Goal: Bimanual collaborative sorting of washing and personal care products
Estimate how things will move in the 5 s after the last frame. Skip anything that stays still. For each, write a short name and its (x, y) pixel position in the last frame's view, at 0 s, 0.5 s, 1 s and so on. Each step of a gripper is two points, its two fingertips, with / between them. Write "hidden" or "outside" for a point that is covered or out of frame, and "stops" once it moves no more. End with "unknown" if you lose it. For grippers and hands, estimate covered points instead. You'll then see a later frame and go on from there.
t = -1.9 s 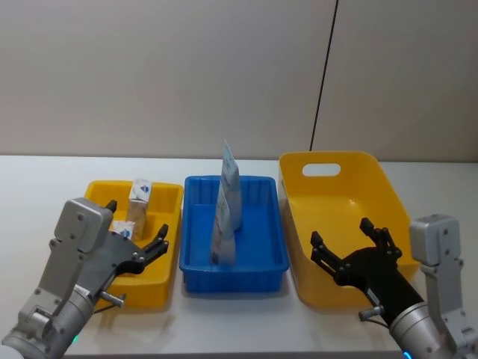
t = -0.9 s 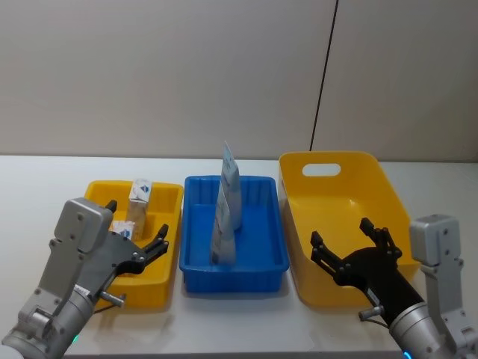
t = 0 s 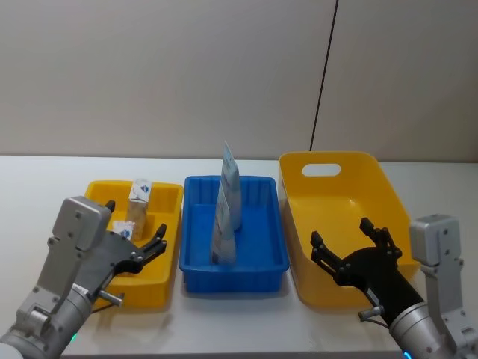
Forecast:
pink and white patterned soap box: (119, 248) (119, 248) (119, 248) (119, 248) (119, 248) (119, 248) (119, 248) (120, 247) (121, 246) (124, 226) (136, 205)
robot's left gripper: (113, 204)/(162, 227) (89, 211)/(138, 232) (78, 226)/(126, 247) (81, 234)/(126, 255) (85, 235)/(129, 253) (95, 234)/(138, 250) (98, 238)/(140, 253) (105, 241)/(137, 252) (112, 244)/(130, 250) (116, 224)/(133, 231) (123, 188)/(140, 198)

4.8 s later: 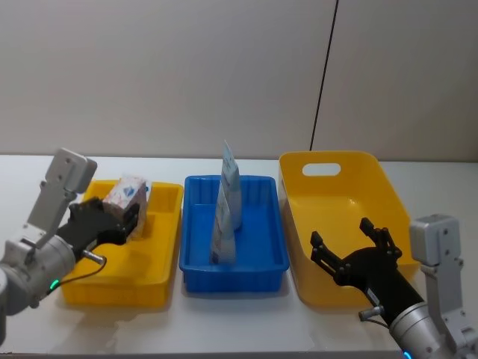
pink and white patterned soap box: (126, 207) (150, 202) (172, 211) (193, 223) (200, 230) (213, 244) (226, 258) (234, 268) stops
robot's left gripper: (117, 198)/(135, 206) (139, 188)/(155, 199) (172, 206)/(187, 217) (182, 211)/(196, 223) (193, 219)/(206, 232) (214, 240)/(224, 256) (226, 251)/(234, 269) (229, 255)/(237, 273) stops
robot's right gripper: (313, 234)/(361, 220) (313, 234)/(361, 220) (313, 234)/(361, 220) (313, 234)/(361, 220) (313, 234)/(361, 220) (313, 234)/(361, 220) (313, 234)/(361, 220) (308, 238)/(352, 219) (305, 254)/(342, 228) (311, 285)/(338, 250) (305, 286)/(333, 248)

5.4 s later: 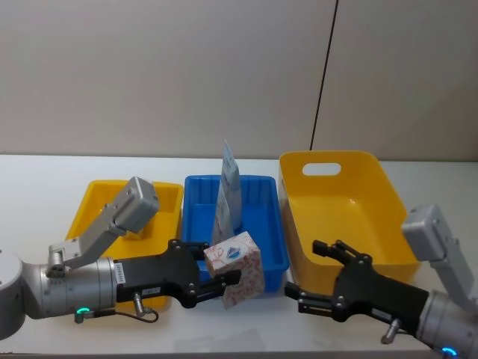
pink and white patterned soap box: (235, 269) (235, 269) (235, 269) (229, 271) (222, 274) (217, 275) (220, 277) (221, 277) (221, 275) (222, 273) (228, 272)
robot's left gripper: (230, 256)/(238, 274) (230, 256)/(238, 274) (230, 256)/(238, 274) (230, 256)/(238, 274) (230, 256)/(238, 274) (230, 256)/(238, 274) (230, 256)/(238, 274) (233, 257)/(241, 275) (231, 252)/(239, 271) (231, 251)/(240, 269) (240, 252)/(247, 271)
robot's right gripper: (285, 286)/(312, 245) (264, 291)/(288, 248) (251, 298)/(274, 254) (231, 299)/(251, 254) (213, 309)/(231, 262) (208, 314)/(226, 266) (208, 314)/(226, 266) (213, 304)/(233, 259) (216, 309)/(235, 264) (208, 311)/(228, 266) (203, 307)/(224, 263)

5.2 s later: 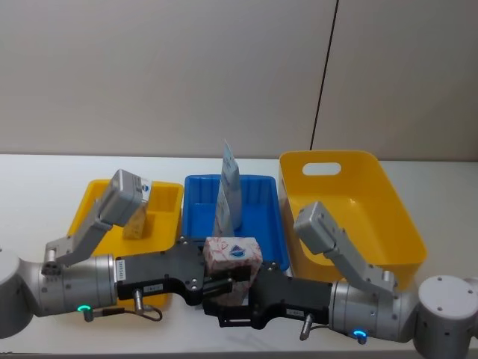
pink and white patterned soap box: (231, 272) (234, 269) (235, 268) (239, 264) (247, 256) (255, 248) (286, 234) (315, 219) (334, 203) (353, 189) (369, 189)
robot's left gripper: (243, 251)/(250, 270) (246, 250)/(252, 269) (248, 250)/(254, 269) (249, 244)/(258, 275) (246, 237)/(260, 283) stops
robot's right gripper: (202, 305)/(222, 264) (205, 295)/(217, 270) (206, 292)/(216, 273) (207, 290)/(215, 273) (212, 280)/(221, 264) (240, 264)/(250, 249) (282, 248)/(293, 236) (301, 243)/(311, 232) (321, 222)/(333, 214) (342, 207)/(356, 200) (361, 208)/(377, 204)

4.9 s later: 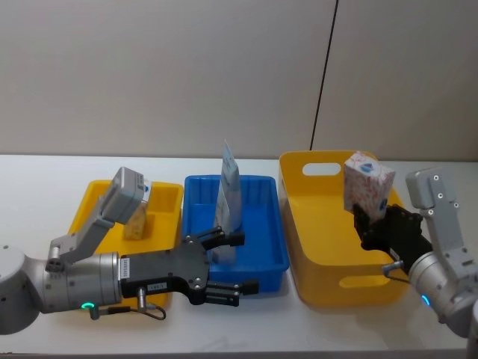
pink and white patterned soap box: (367, 187) (373, 199) (376, 219) (374, 248) (368, 244) (360, 245) stops
robot's left gripper: (245, 238)/(259, 284) (245, 238)/(259, 284) (245, 238)/(259, 284) (245, 238)/(259, 284) (245, 238)/(259, 284) (245, 238)/(259, 284) (245, 238)/(259, 284) (241, 236)/(258, 281) (227, 230)/(252, 271) (207, 224)/(239, 260) (182, 217)/(219, 249)
robot's right gripper: (358, 206)/(373, 201) (369, 224)/(385, 222) (367, 234)/(385, 232) (355, 238)/(396, 234) (351, 231)/(398, 227) (343, 196)/(391, 192) (334, 166)/(384, 160) (328, 185)/(377, 177) (315, 226)/(364, 212) (313, 234)/(361, 219) (313, 234)/(361, 220)

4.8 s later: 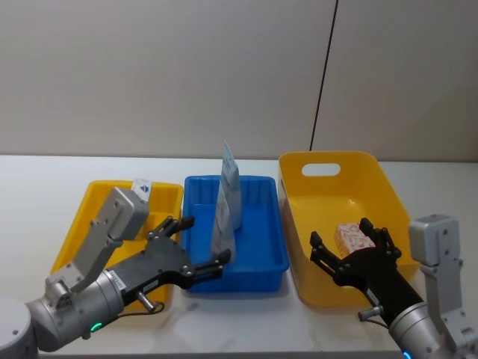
robot's left gripper: (193, 219)/(228, 254) (166, 213)/(206, 243) (135, 206)/(180, 233) (116, 203)/(164, 228) stops
robot's right gripper: (313, 234)/(361, 220) (313, 234)/(361, 220) (313, 234)/(361, 220) (313, 234)/(361, 220) (313, 234)/(361, 220) (302, 238)/(349, 221) (269, 253)/(312, 229) (242, 259)/(283, 231) (220, 252)/(262, 225) (209, 247)/(251, 224) (203, 235)/(245, 215)

